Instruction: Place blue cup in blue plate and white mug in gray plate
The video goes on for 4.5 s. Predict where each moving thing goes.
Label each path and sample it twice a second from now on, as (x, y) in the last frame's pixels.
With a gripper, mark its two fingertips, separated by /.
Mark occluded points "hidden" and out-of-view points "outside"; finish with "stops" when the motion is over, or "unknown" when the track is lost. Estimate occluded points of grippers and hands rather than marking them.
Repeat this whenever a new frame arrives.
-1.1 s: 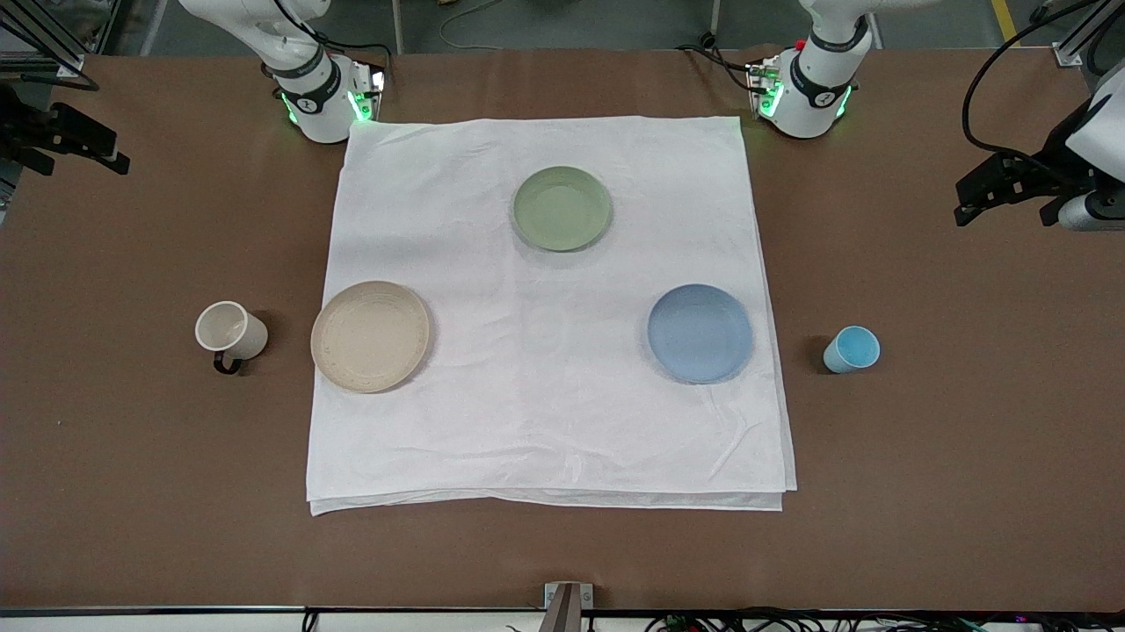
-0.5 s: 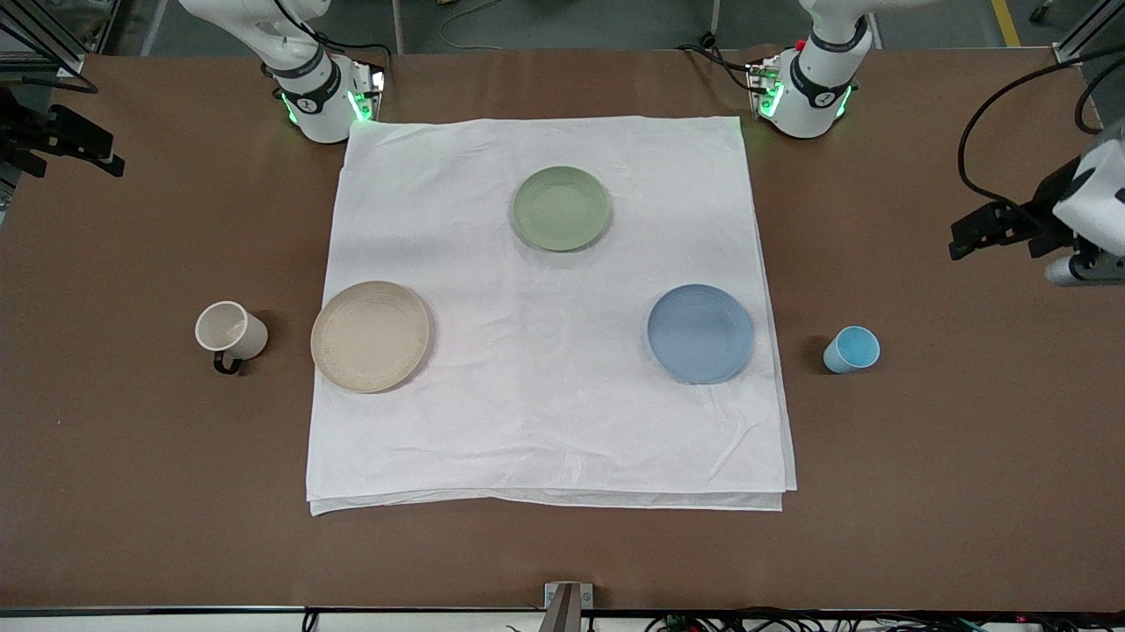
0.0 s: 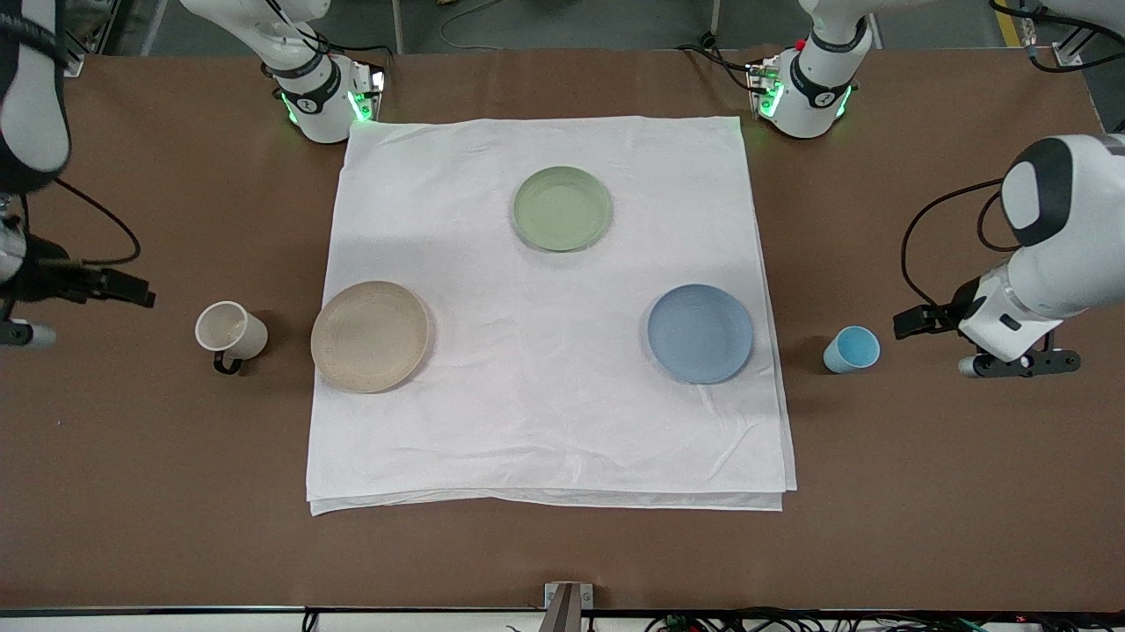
white mug with black handle: (230, 334) (234, 331) (238, 328) (277, 322) (337, 315) (366, 317) stops
blue cup: (851, 349) (851, 349) (851, 349) (820, 341) (770, 329) (714, 328) (703, 333) stops
robot's left gripper: (899, 334)/(956, 330) (868, 349)/(916, 345) (860, 353)/(897, 349) (864, 354)/(872, 353) (801, 336)/(802, 336) (724, 325)/(725, 325) (713, 341)/(735, 337) (814, 352)/(874, 339) (956, 316)/(1033, 310) (973, 217)/(1055, 213)
robot's right gripper: (89, 298)/(150, 301) (188, 360)/(234, 366) (213, 351)/(247, 355) (228, 352)/(237, 353) (307, 339)/(316, 342) (353, 340)/(363, 343) (314, 333)/(355, 345) (125, 295)/(189, 294) (71, 276)/(139, 276) (54, 229)/(126, 227)

